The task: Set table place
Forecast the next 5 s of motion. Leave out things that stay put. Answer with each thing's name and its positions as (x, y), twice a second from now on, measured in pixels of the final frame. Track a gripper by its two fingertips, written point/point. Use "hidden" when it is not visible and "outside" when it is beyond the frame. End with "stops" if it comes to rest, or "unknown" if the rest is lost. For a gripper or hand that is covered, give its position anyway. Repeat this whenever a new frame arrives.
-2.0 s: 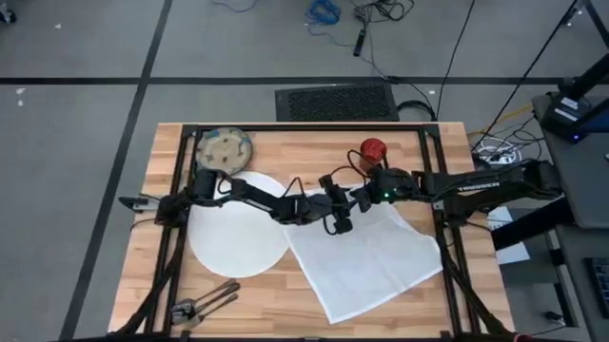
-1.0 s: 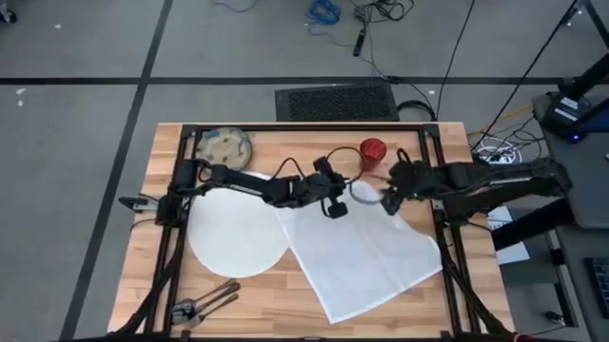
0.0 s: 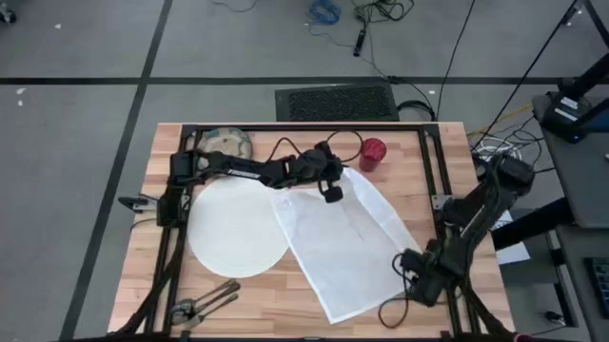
white cloth napkin: (348, 244) (348, 244) (348, 244) (349, 244) (349, 242) (348, 236) (342, 237) (336, 240) (330, 244) stops
left gripper: (343, 168)/(342, 165) (343, 170)/(342, 167) (344, 170)/(343, 167) (344, 170)/(343, 167) (344, 165)/(344, 162) (347, 153)/(346, 151) (335, 158)/(335, 155) (320, 166)/(320, 163) (306, 175)/(306, 171) (300, 182)/(300, 178) (296, 188)/(296, 184)
right gripper: (407, 268)/(421, 276) (416, 269)/(429, 276) (415, 267)/(428, 274) (421, 264)/(429, 268) (427, 260)/(430, 263) (430, 255)/(432, 258) (413, 264)/(416, 267) (392, 278)/(395, 280) (371, 291)/(374, 294) (361, 299)/(364, 301) (353, 305)/(357, 308)

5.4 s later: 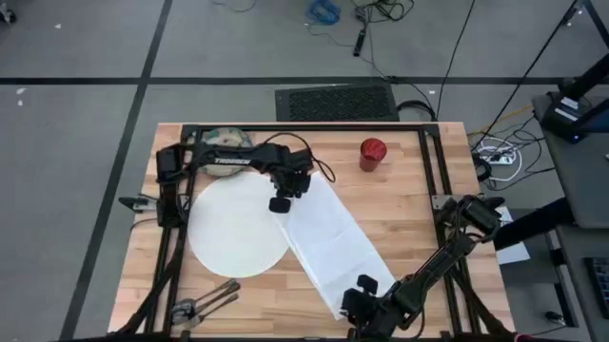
white cloth napkin: (331, 245) (332, 246) (332, 246) (336, 252) (340, 257) (344, 263) (344, 263) (344, 259) (352, 239) stops
left gripper: (293, 193)/(293, 189) (287, 189)/(288, 181) (282, 185)/(283, 172) (277, 185)/(278, 171) (273, 184)/(274, 169) (268, 183)/(269, 168) (277, 208)/(281, 194) (286, 240)/(290, 229) (292, 243)/(294, 237) (295, 254)/(297, 245) (298, 264)/(301, 253)
right gripper: (347, 310)/(351, 313) (348, 304)/(352, 308) (348, 299)/(353, 303) (337, 294)/(341, 297) (325, 288)/(330, 292) (314, 282)/(318, 286) (363, 297)/(371, 304) (383, 293)/(388, 296) (382, 245)/(386, 249) (389, 246)/(395, 253) (396, 253)/(404, 262)

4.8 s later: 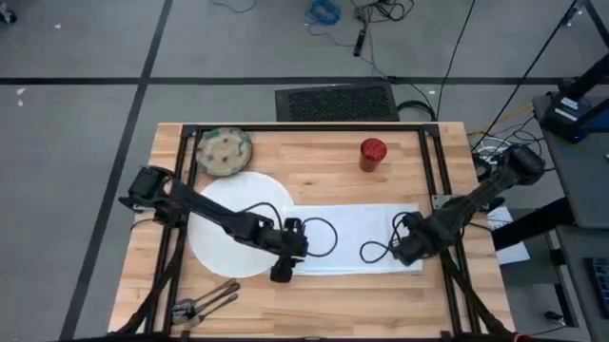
white cloth napkin: (352, 239) (352, 239) (351, 238) (351, 239) (359, 237) (356, 238) (353, 239) (350, 240) (351, 240) (345, 243) (335, 248)
left gripper: (296, 261)/(299, 250) (301, 267)/(304, 257) (297, 272)/(299, 268) (296, 275)/(298, 271) (315, 259)/(316, 256) (336, 244)/(337, 240) (357, 229)/(358, 225) (378, 214)/(380, 210) (347, 227)/(351, 218) (322, 251)/(326, 243) (299, 283)/(303, 279)
right gripper: (393, 246)/(401, 256) (402, 263)/(410, 272) (405, 267)/(409, 271) (407, 269)/(411, 272) (409, 266)/(413, 269) (399, 268)/(403, 271) (389, 270)/(393, 273) (380, 273)/(383, 276) (389, 272)/(395, 278) (385, 263)/(392, 270) (373, 249)/(379, 256)

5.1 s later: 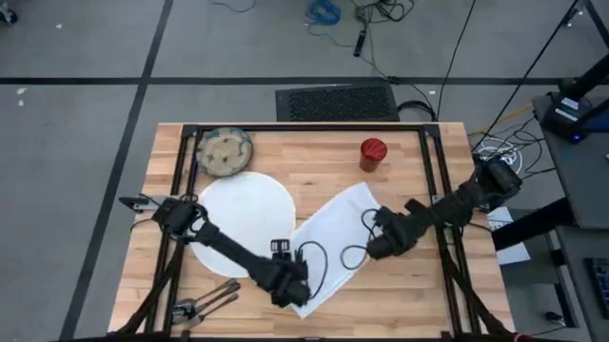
white cloth napkin: (333, 249) (324, 246) (315, 244) (309, 242) (309, 242) (310, 241) (312, 240) (312, 239) (310, 240) (308, 242) (306, 244)
left gripper: (295, 290)/(299, 286) (295, 268)/(299, 261) (295, 247)/(300, 237) (299, 217)/(301, 207) (308, 190)/(305, 184) (315, 187)/(312, 183) (317, 185)/(315, 181) (319, 183)/(317, 179) (317, 186)/(315, 182) (313, 191)/(312, 187) (310, 193)/(308, 190)
right gripper: (370, 246)/(376, 254) (365, 242)/(370, 250) (360, 237)/(365, 246) (357, 236)/(362, 245) (353, 233)/(358, 243) (347, 214)/(352, 224) (344, 191)/(348, 202) (345, 197)/(349, 208) (345, 212)/(349, 222) (344, 223)/(348, 234) (340, 225)/(344, 235)

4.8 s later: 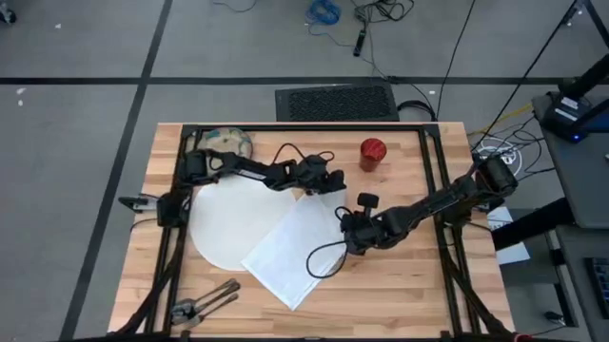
white cloth napkin: (306, 243) (305, 244) (305, 244) (306, 242) (308, 237) (307, 239) (305, 241) (303, 244) (299, 248) stops
left gripper: (311, 194)/(309, 190) (309, 193)/(307, 189) (309, 192)/(307, 189) (309, 189)/(307, 186) (312, 181)/(310, 178) (308, 189)/(306, 185) (304, 196)/(302, 192) (298, 207)/(297, 203) (285, 237)/(284, 234) (271, 253)/(270, 249) (264, 258)/(263, 254)
right gripper: (344, 230)/(347, 240) (337, 220)/(341, 229) (340, 224)/(342, 228) (343, 226)/(344, 230) (347, 227)/(349, 231) (346, 231)/(348, 235) (345, 236)/(347, 240) (343, 242)/(345, 246) (338, 257)/(340, 260) (328, 265)/(329, 269) (320, 269)/(322, 273)

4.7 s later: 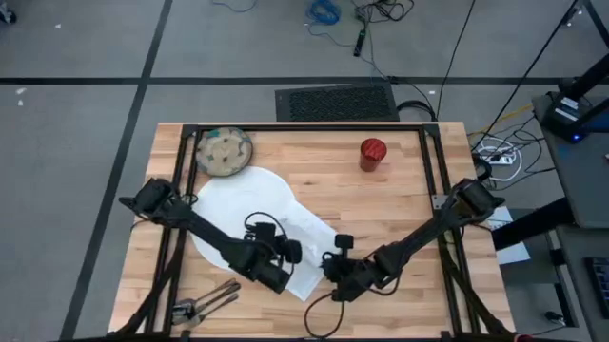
left gripper: (265, 256)/(265, 252) (262, 260)/(261, 256) (260, 263)/(256, 258) (259, 265)/(249, 257) (259, 267)/(248, 258) (258, 268)/(245, 258) (260, 267)/(246, 256) (261, 264)/(247, 253) (247, 271)/(233, 260) (244, 269)/(231, 258) (249, 263)/(236, 252)
right gripper: (323, 267)/(324, 271) (318, 270)/(320, 274) (315, 274)/(317, 277) (313, 275)/(315, 278) (312, 276)/(314, 281) (310, 275)/(314, 286) (313, 268)/(318, 282) (309, 271)/(316, 284) (302, 278)/(304, 292) stops

